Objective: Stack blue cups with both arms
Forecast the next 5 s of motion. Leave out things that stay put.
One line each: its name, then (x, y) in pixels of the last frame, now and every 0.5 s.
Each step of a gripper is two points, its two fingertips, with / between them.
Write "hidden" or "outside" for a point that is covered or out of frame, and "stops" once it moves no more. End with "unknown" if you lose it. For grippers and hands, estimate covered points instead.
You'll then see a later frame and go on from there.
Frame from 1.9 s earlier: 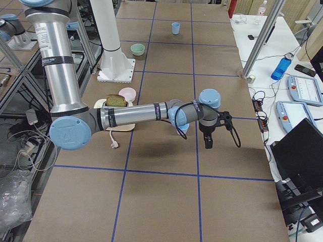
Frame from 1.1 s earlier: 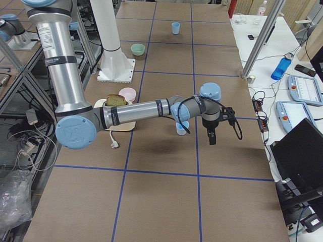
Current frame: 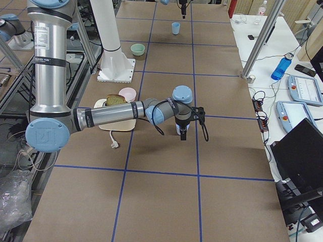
light blue cup: (176, 28) (176, 28) (176, 28) (176, 28) (176, 28) (177, 30) (178, 31) (179, 33) (179, 35) (179, 37) (179, 38)
robot's left gripper: (185, 15)/(183, 18) (180, 20)/(179, 24) (177, 20)/(176, 24) (177, 22)/(176, 25) (177, 24)/(176, 25) (177, 24)/(177, 25) (179, 22)/(179, 22) (178, 30)/(178, 30) (178, 34)/(178, 34) stops
robot's right gripper: (183, 124)/(183, 139) (182, 123)/(183, 137) (182, 122)/(183, 137) (182, 122)/(183, 137) (183, 123)/(183, 137) (183, 123)/(184, 137) (190, 121)/(191, 135) (191, 120)/(191, 133) (187, 122)/(188, 135) (185, 122)/(185, 135) (184, 123)/(184, 136)

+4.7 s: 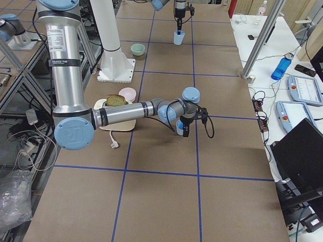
light blue cup: (182, 127) (182, 127) (182, 127) (182, 127) (189, 117) (196, 106) (202, 94) (202, 93) (203, 92) (203, 91) (196, 79)
light blue cup: (179, 38) (179, 38) (179, 38) (179, 38) (179, 45) (179, 50) hidden hidden hidden hidden hidden
robot's left gripper: (179, 34)/(179, 34) (179, 34)/(179, 34) (179, 34)/(179, 34) (179, 34)/(179, 34) (179, 38)/(179, 38) (178, 51)/(178, 51) (178, 62)/(178, 62) (177, 64)/(177, 64) (176, 64)/(176, 65) (176, 63)/(176, 66) (180, 47)/(180, 52)
robot's right gripper: (184, 123)/(185, 136) (183, 124)/(183, 137) (183, 125)/(183, 137) (183, 130)/(183, 133) (185, 126)/(186, 126) (199, 105)/(199, 106) (203, 95)/(203, 95) (203, 94)/(203, 95) (204, 94)/(204, 95) (204, 93)/(204, 94) (197, 80)/(197, 80)

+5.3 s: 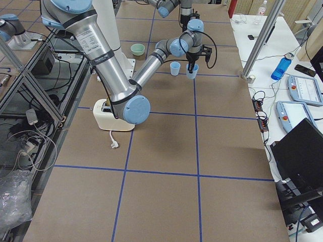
light blue cup: (192, 72) (184, 62) (183, 59) (181, 56) (180, 58) (179, 59) (178, 59) (177, 59) (177, 61) (176, 64) (175, 67)
robot's left gripper: (184, 35)/(184, 39) (191, 16)/(189, 20) (192, 8)/(190, 13) stops
robot's right gripper: (190, 72)/(190, 72) (181, 62)/(181, 63) (180, 58)/(180, 59) (180, 57)/(179, 57) (178, 58)/(178, 59) (176, 61)/(176, 61) (175, 60)/(175, 60) (176, 61)/(176, 61) (176, 60)/(175, 62) (177, 55)/(175, 63) (198, 69)/(198, 79)

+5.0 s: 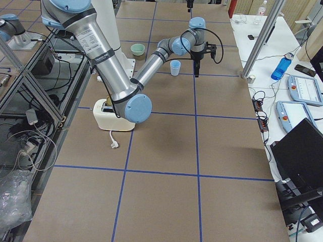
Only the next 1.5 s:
robot's left gripper: (191, 7)/(189, 12) (193, 0)/(190, 4) outside outside
robot's right gripper: (198, 68)/(197, 78) (207, 96)/(210, 108) (206, 120)/(209, 134) (205, 124)/(208, 139)

